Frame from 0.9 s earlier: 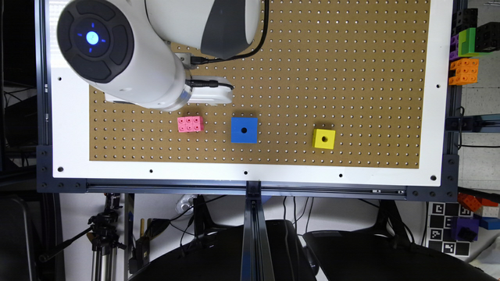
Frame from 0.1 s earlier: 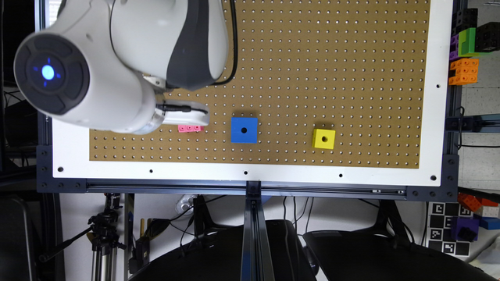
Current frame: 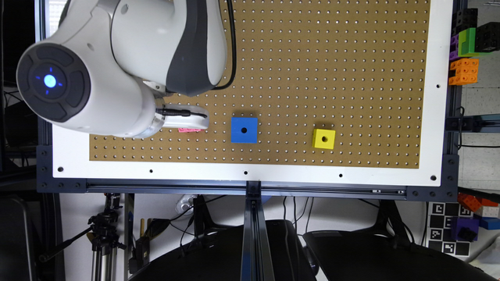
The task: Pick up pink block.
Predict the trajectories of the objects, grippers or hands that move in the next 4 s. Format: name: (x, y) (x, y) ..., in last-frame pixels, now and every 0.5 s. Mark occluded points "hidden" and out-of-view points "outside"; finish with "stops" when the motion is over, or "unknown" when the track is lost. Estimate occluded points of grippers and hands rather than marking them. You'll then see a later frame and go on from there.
gripper: (172, 122) (180, 123) (187, 122) (188, 125) (192, 127) (192, 127) (191, 127) (182, 126) (177, 124)

